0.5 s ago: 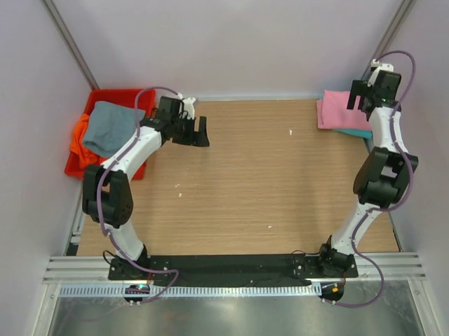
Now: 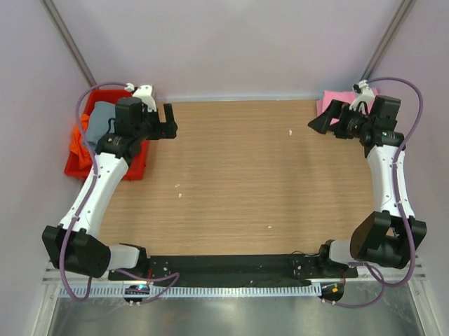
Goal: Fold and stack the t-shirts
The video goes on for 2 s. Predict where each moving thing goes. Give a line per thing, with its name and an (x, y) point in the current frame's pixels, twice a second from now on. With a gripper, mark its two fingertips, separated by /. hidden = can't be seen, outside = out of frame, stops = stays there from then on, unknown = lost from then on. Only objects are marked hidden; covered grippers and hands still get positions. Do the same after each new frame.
robot's left gripper: (152, 126)/(177, 126) (156, 167)/(179, 172) (144, 160)/(169, 166) (132, 150)/(160, 153) (140, 160)/(166, 162)
robot's right gripper: (310, 124)/(328, 127) (319, 167)/(343, 172) (319, 164)/(343, 170) (317, 161)/(343, 164) (313, 162)/(338, 166)

